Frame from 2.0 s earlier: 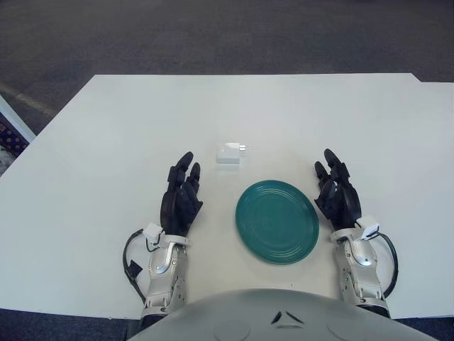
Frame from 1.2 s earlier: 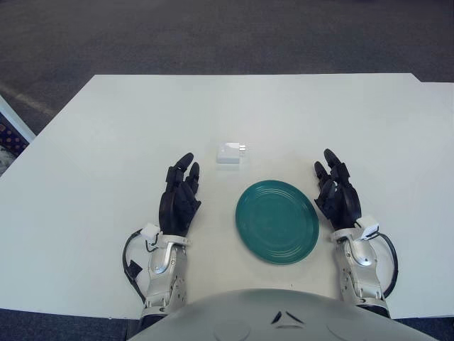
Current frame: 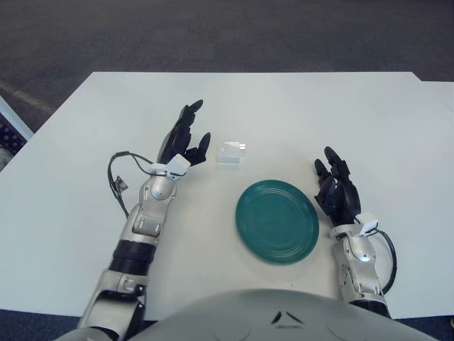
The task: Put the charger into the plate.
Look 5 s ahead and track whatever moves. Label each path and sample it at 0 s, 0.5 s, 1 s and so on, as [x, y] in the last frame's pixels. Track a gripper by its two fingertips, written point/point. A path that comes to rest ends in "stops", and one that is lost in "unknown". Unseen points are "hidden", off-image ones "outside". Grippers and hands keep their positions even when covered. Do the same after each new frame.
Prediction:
white charger: [230, 153] [230, 153] [230, 153] [230, 153] [230, 152] [230, 151] [231, 151] [232, 151] [234, 152] [237, 154] [239, 138]
left gripper: [209, 134]/[201, 101] [231, 147]/[228, 108] [228, 157]/[234, 121] [225, 168]/[239, 134] [224, 167]/[238, 135] [224, 164]/[235, 133] [225, 163]/[232, 136] [227, 159]/[232, 138] [229, 160]/[234, 140] [229, 162]/[238, 141] [230, 149]/[243, 123]

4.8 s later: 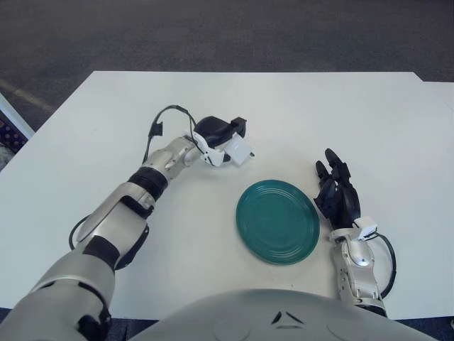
white charger: [238, 149] [240, 121] [257, 148] [274, 174] [282, 199] [275, 213] [277, 213] [280, 211] [276, 214] [271, 216] [267, 215]
left gripper: [229, 158]/[243, 135] [231, 134]/[245, 105] [244, 158]/[265, 130] [258, 182]/[285, 155] [265, 205]/[296, 181] [259, 218]/[291, 199] [261, 217]/[293, 200] [264, 217]/[296, 199] [266, 222]/[299, 194] [267, 225]/[303, 185] [266, 221]/[307, 175]

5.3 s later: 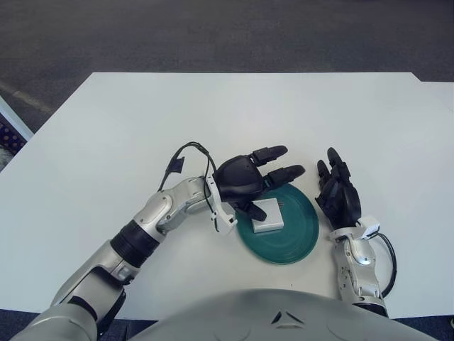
left gripper: [265, 218]/[304, 169] [260, 193]/[288, 137] [244, 161]/[251, 131] [226, 149]/[219, 135] [210, 157]/[201, 144] [202, 152]/[194, 139] [204, 154]/[201, 139] [208, 170]/[212, 142] [210, 179]/[210, 144] [206, 181]/[204, 147] [202, 183]/[198, 150]
right gripper: [320, 161]/[330, 148] [320, 161]/[329, 148] [319, 161]/[328, 148] [318, 162]/[327, 149] [316, 163]/[326, 151] [315, 163]/[325, 151] [314, 163]/[325, 151] [315, 163]/[325, 151] [318, 165]/[327, 153] [321, 167]/[330, 155] [324, 169]/[332, 157]

